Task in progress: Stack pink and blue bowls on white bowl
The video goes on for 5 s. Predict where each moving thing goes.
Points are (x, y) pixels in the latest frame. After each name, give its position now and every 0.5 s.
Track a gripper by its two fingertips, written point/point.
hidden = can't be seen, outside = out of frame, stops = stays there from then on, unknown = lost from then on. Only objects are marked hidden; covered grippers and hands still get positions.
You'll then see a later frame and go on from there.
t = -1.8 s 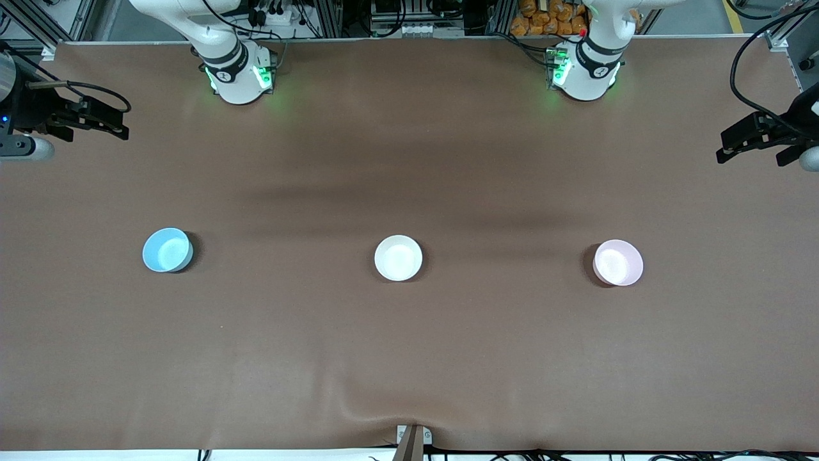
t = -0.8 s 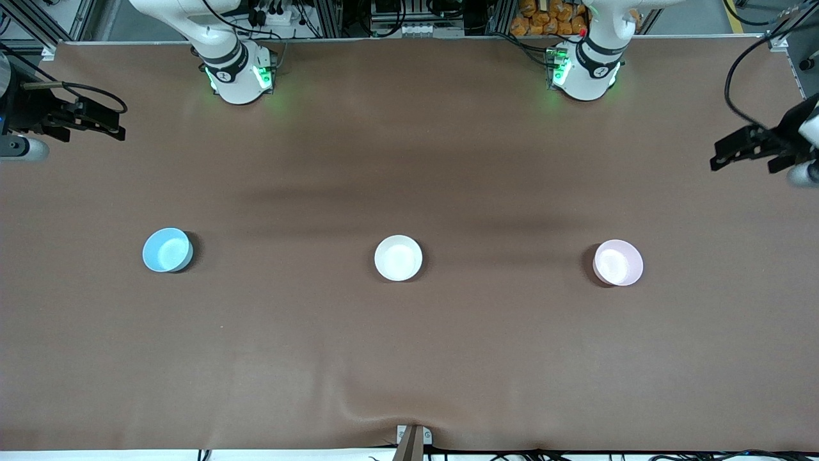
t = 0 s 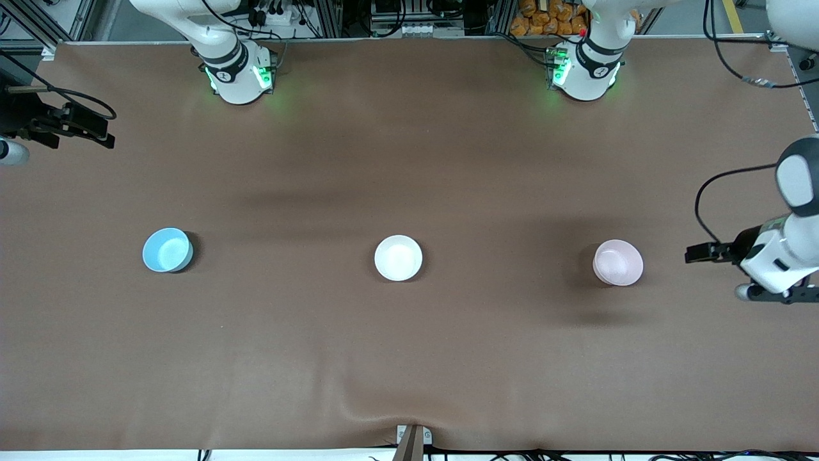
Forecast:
pink bowl: (618, 262) (618, 262) (618, 262) (618, 262) (617, 262) (601, 265) (563, 271) (525, 277) (461, 271) (410, 265) (395, 264)
robot's left gripper: (688, 259)/(730, 260) (662, 281)/(698, 282) (651, 279)/(680, 280) (637, 273)/(664, 274) (632, 271)/(649, 272) (631, 269)/(639, 270) (627, 272)/(628, 272) (575, 282)/(576, 282) (480, 269)/(481, 269) (426, 264)/(427, 264) (415, 261)/(416, 261)
robot's right gripper: (60, 143)/(110, 143) (58, 145)/(109, 145) (25, 145)/(82, 148) outside/(20, 176) outside outside outside/(2, 201) outside/(14, 184) outside/(14, 186) outside/(11, 186) outside/(20, 189)

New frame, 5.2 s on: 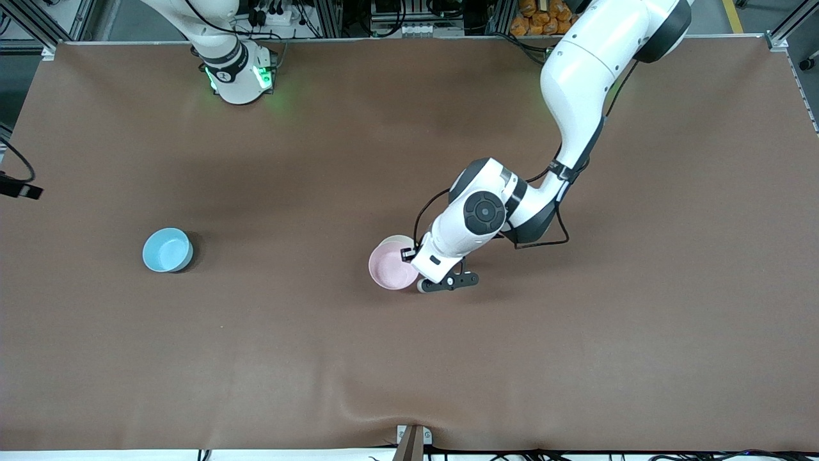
blue bowl: (168, 250) (168, 250) (168, 250) (168, 250) (168, 250) (166, 250) (165, 250) (165, 253) (171, 261) (244, 260) (317, 260)
robot's left gripper: (415, 261)/(416, 261) (416, 255)/(417, 255) (419, 251)/(420, 251) (418, 250)/(419, 250) (417, 252)/(420, 252) (411, 263)/(436, 259) (458, 285)/(494, 275) (512, 291)/(552, 281) (617, 246)/(665, 242) (700, 165)/(759, 162) (722, 132)/(784, 133)
robot's right gripper: (1, 177)/(36, 193) (32, 194)/(66, 208) (98, 242)/(130, 252) (120, 234)/(149, 243) (130, 235)/(150, 242) (143, 239)/(147, 241) (145, 241)/(146, 241) (143, 241)/(144, 242) (150, 252)/(151, 252) (264, 261)/(264, 261) (345, 245)/(345, 246)

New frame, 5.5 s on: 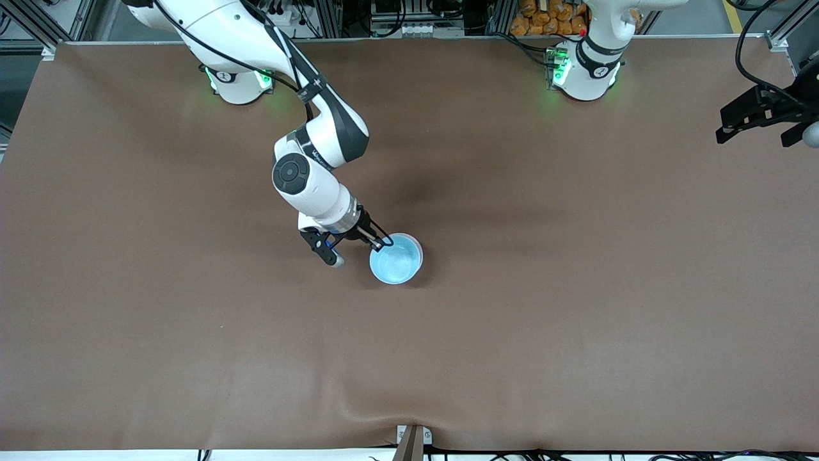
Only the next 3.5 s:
robot's left gripper: (720, 139)/(779, 141) (716, 160)/(775, 161) (718, 163)/(777, 165) (720, 164)/(779, 166) (723, 165)/(782, 166) (720, 164)/(778, 166) (712, 160)/(768, 162) (709, 163)/(764, 165)
robot's right gripper: (378, 243)/(379, 244) (377, 243)/(378, 243) (382, 237)/(382, 237) (367, 236)/(376, 247) (268, 225)/(298, 245) (164, 209)/(201, 218) (59, 150)/(102, 151) (58, 126)/(107, 123)

